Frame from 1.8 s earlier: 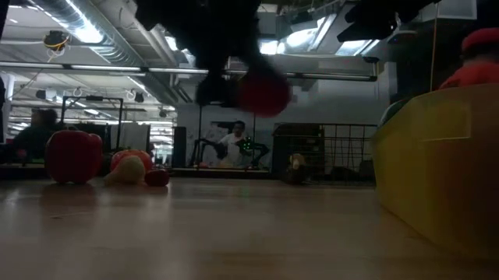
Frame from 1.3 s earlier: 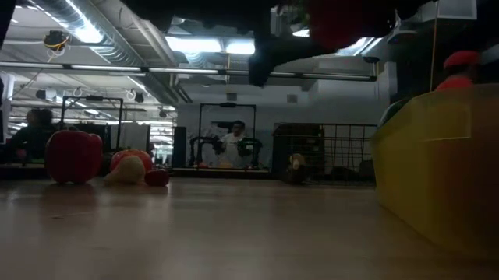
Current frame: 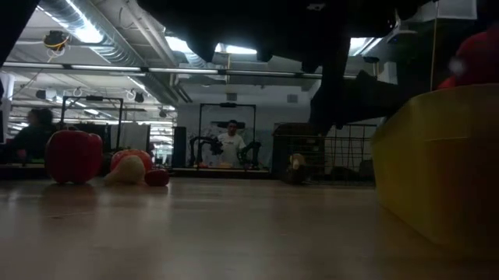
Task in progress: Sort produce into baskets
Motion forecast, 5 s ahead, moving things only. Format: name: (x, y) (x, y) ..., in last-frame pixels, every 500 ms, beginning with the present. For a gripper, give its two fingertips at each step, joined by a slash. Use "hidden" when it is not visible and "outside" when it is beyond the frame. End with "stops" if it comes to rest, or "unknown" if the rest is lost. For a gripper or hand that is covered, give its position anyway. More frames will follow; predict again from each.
small green vegetable: hidden hidden hidden hidden hidden hidden hidden hidden (247, 154) (288, 106) (292, 111)
robot's left gripper: (449, 102)/outside (381, 67)/outside (145, 84)/outside outside outside outside outside (78, 188)/(76, 181) (272, 136)/(277, 130) (302, 93)/(306, 89) (291, 103)/(294, 99)

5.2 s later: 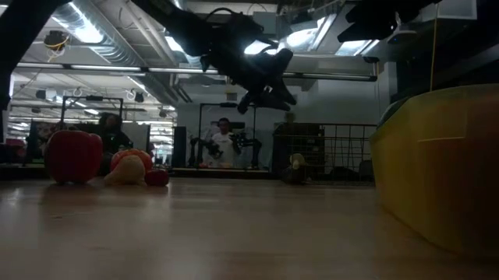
small green vegetable: (290, 118) (311, 176) stops
small red berry: (157, 178) (157, 178) (157, 178) (157, 178) (157, 178) (157, 178) (157, 178) (157, 178) (187, 164) (273, 93) (296, 94)
robot's left gripper: (290, 108)/(295, 104) (279, 113)/(291, 104) (229, 114)/(239, 106) (180, 122)/(183, 114) (168, 154)/(163, 150) (168, 173)/(163, 174) (169, 172)/(165, 174) (164, 184)/(161, 187) (182, 174)/(184, 174) (292, 85)/(297, 81) (301, 98)/(307, 94)

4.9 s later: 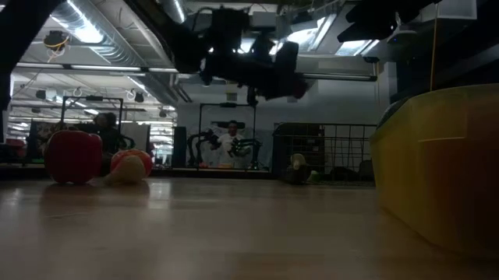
small red berry: (298, 89) (288, 116) (287, 120) (285, 125) hidden hidden hidden hidden hidden hidden hidden
beige garlic bulb: (127, 170) (127, 170) (127, 170) (127, 170) (127, 170) (127, 170) (127, 170) (130, 170) (133, 169) (125, 169) (165, 145)
robot's left gripper: (301, 90)/(307, 86) (293, 118)/(299, 115) (292, 122)/(298, 119) (289, 122)/(295, 119) (286, 124)/(298, 118) (257, 95)/(268, 87) (161, 118)/(173, 112) (123, 150)/(136, 149) (132, 160)/(145, 159) (127, 170)/(139, 170) (126, 176)/(134, 177)

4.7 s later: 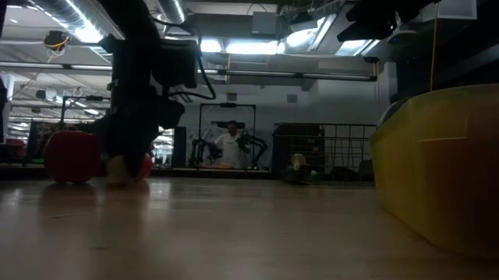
beige garlic bulb: (122, 170) (195, 128) (267, 86) (283, 44) (297, 10) (298, 5) (298, 6) (299, 18) (307, 72) (315, 126) (325, 170)
robot's left gripper: (123, 176)/(134, 178) (146, 169)/(156, 168) (271, 95)/(281, 79) (296, 26)/(302, 11) (302, 6)/outside (302, 2)/outside (302, 3)/outside (300, 8)/outside (287, 36)/(297, 16) (283, 59)/(294, 41) (276, 81)/(288, 64)
robot's right gripper: (349, 17)/(341, 39) (349, 17)/(341, 39) (346, 11)/(343, 42) outside/(321, 38) outside/(313, 27) outside/(308, 12) (307, 4)/(307, 6) (306, 14)/(306, 16) (316, 79)/(316, 80) (330, 121)/(331, 121) (327, 130)/(334, 131)

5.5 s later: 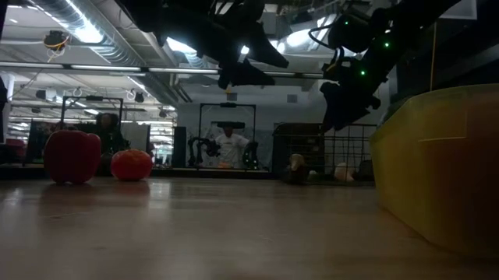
robot's left gripper: (276, 82)/(288, 66) (276, 82)/(288, 66) (251, 111)/(265, 97) (193, 114)/(209, 103) (146, 119)/(165, 113) (139, 122)/(157, 119) (136, 138)/(150, 139) (118, 142)/(146, 143) (113, 142)/(150, 143) (119, 152)/(157, 153) (112, 169)/(149, 174)

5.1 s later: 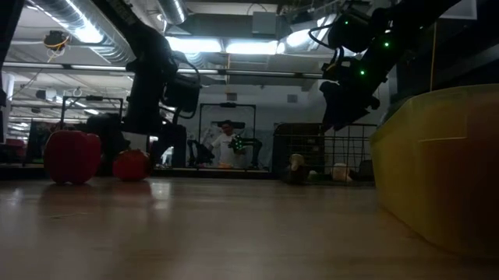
red tomato: (133, 165) (168, 161) (203, 158) (264, 80) (346, 21) (434, 20) (463, 49) (460, 53) (462, 53) (463, 53) hidden
robot's left gripper: (112, 169)/(148, 175) (134, 172)/(162, 174) (188, 172)/(212, 162) (268, 122)/(289, 84) (329, 43)/outside (475, 24)/outside (456, 97)/outside (456, 97)/outside (456, 96)/outside (456, 99)/outside (467, 79)/outside
robot's right gripper: (323, 130)/(335, 131) (323, 130)/(335, 130) (323, 130)/(335, 130) (325, 90)/(335, 98) (333, 57)/(339, 71) stops

